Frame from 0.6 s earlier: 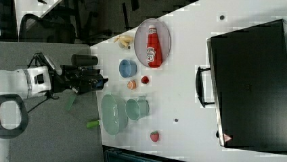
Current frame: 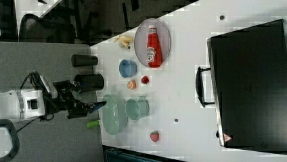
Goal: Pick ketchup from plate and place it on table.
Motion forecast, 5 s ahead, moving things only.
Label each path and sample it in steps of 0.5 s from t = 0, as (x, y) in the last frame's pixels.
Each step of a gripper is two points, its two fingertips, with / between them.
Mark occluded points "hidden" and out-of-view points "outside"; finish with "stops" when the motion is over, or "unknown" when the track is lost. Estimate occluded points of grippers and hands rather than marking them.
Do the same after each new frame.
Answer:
red ketchup bottle: (154, 48) (154, 48) (154, 48) (154, 48) (154, 48) (154, 48) (154, 48) (152, 48) (151, 48) (123, 39) (128, 60)
black robot gripper: (106, 102)/(96, 106) (120, 89)/(111, 91) (133, 76)/(126, 76) (145, 64)/(140, 62) (153, 53)/(147, 51) (158, 48)/(152, 46) (163, 50)/(157, 48) (162, 51)/(156, 49) (159, 51)/(155, 49) (134, 44)/(129, 43) (138, 66)/(134, 65)

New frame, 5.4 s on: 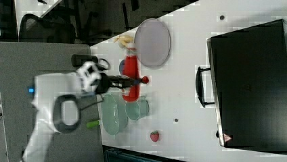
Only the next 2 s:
red ketchup bottle: (130, 75) (155, 90) (163, 92) (170, 94) (176, 95)
black robot gripper: (141, 81)/(137, 81) (163, 95)/(157, 93) (158, 92)/(149, 88) (152, 89)/(141, 83) (148, 87)/(135, 79)

